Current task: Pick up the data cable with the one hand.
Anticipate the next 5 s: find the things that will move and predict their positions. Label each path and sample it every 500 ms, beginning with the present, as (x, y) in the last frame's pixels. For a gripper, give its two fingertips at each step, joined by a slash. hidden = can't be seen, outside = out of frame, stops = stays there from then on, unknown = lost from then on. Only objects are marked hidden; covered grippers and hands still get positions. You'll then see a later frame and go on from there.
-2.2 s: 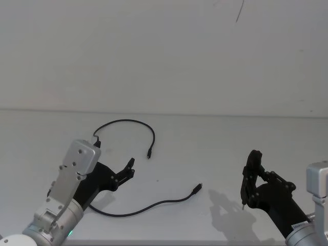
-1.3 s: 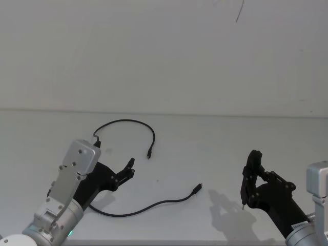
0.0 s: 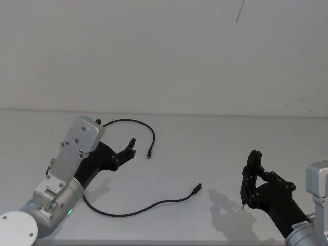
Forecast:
robot's left gripper: (103, 121)/(135, 141) (113, 131)/(143, 155) (113, 144)/(142, 168) (119, 157)/(147, 181) (128, 167)/(153, 192) (134, 173)/(154, 200) (141, 179)/(159, 208) (147, 184)/(165, 212) (151, 184)/(169, 207) (156, 187)/(167, 200) (159, 192)/(161, 195)

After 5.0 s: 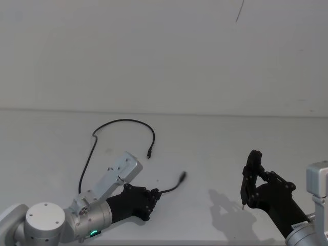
black data cable: (122, 167) (121, 165) (118, 152) (106, 149) (111, 156) (115, 162) (117, 166) stops
black voltage tester pen: (250, 177) (250, 177) (250, 177) (250, 177) (250, 177) (250, 177) (249, 177) (247, 173) (240, 156) (236, 141) (235, 135)
robot's left gripper: (159, 192)/(161, 195) (159, 187)/(160, 188) (153, 159)/(155, 161) (133, 152)/(135, 154) (134, 161)/(136, 163) (149, 175)/(150, 178) (153, 182)/(154, 184) (154, 184)/(155, 186) stops
robot's right gripper: (247, 169)/(256, 167) (247, 169)/(256, 167) (247, 169)/(256, 167) (247, 169)/(256, 167) (247, 169)/(256, 167) (247, 169)/(256, 167) (247, 169)/(256, 167) (245, 166)/(255, 164) (236, 145)/(245, 143) (233, 134)/(242, 132) (232, 127)/(241, 126)

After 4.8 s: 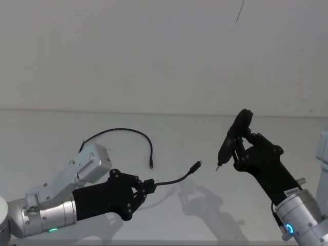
black voltage tester pen: (235, 136) (234, 133) (232, 133) (230, 133) (228, 132) (226, 131) (223, 130) (221, 130) stops
robot's right gripper: (232, 129)/(241, 128) (232, 126)/(241, 125) (233, 127)/(241, 125) (228, 126)/(237, 125) (226, 125)/(234, 123) (224, 124)/(232, 123) (222, 123)/(229, 121) (219, 123)/(226, 121) stops

